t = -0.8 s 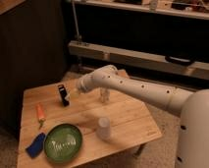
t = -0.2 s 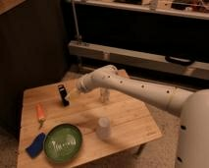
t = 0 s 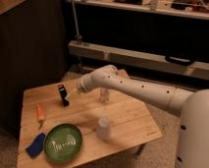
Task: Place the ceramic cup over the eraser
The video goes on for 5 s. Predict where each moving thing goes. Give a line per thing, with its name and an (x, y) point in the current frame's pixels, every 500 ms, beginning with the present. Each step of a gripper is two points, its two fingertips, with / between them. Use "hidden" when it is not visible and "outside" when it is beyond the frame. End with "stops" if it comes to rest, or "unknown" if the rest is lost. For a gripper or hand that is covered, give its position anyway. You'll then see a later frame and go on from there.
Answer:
robot's right gripper: (67, 96)/(77, 79) (67, 96)/(77, 79) (67, 96)/(77, 79) (69, 96)/(79, 79) (81, 103)/(93, 84) (85, 120)/(100, 100) (92, 128)/(107, 106) (97, 129)/(113, 109) (99, 132)/(114, 113) (99, 130)/(112, 110) (97, 130)/(109, 111)

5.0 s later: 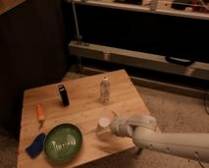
white cup: (104, 128) (105, 126) (105, 122) (97, 106) (88, 90) (77, 78) (71, 75) (67, 75) (64, 78) (62, 81) (63, 82)
robot's right gripper: (97, 130)/(109, 111) (100, 122)/(104, 116) (101, 114)/(102, 113) (93, 95)/(94, 94) (81, 80)/(82, 79) (72, 71)/(72, 70) (66, 68)/(67, 67) (63, 68)/(63, 67) (60, 72)/(60, 71) (57, 77)/(58, 72) (56, 84)/(61, 69)

